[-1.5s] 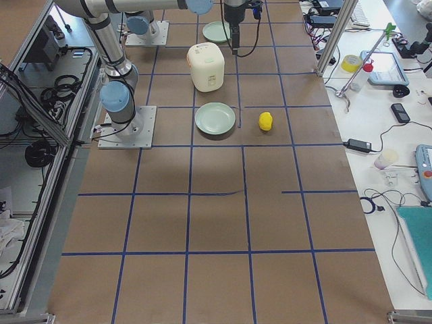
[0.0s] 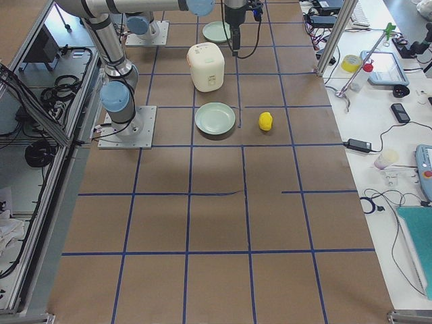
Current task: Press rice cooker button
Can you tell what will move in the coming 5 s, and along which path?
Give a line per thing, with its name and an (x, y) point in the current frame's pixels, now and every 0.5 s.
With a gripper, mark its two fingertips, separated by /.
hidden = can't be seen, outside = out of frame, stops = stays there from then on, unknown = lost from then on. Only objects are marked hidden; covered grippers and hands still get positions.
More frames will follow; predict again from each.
cream rice cooker lid: (206, 55) (206, 55) (206, 55) (206, 55) (206, 55) (206, 55) (206, 55) (206, 55) (206, 54) (202, 37) (201, 31)
black robot gripper: (235, 56)/(235, 55) (235, 57)/(235, 56) (234, 57)/(234, 55) (229, 54)/(229, 53) (220, 50)/(220, 49) (215, 55)/(215, 53) (209, 59)/(209, 58) (210, 59)/(210, 58) (211, 59)/(211, 57) (222, 41)/(222, 40) (230, 40)/(230, 38)

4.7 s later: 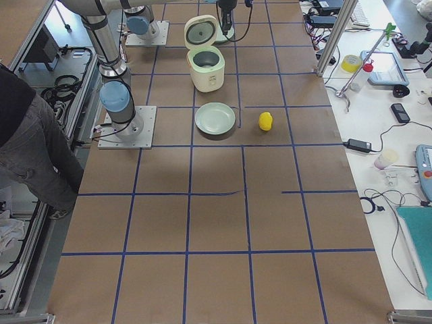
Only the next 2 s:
black robot gripper: (225, 35)/(225, 34) (232, 42)/(232, 41) (236, 49)/(236, 47) (238, 55)/(238, 53) (238, 57)/(238, 55)

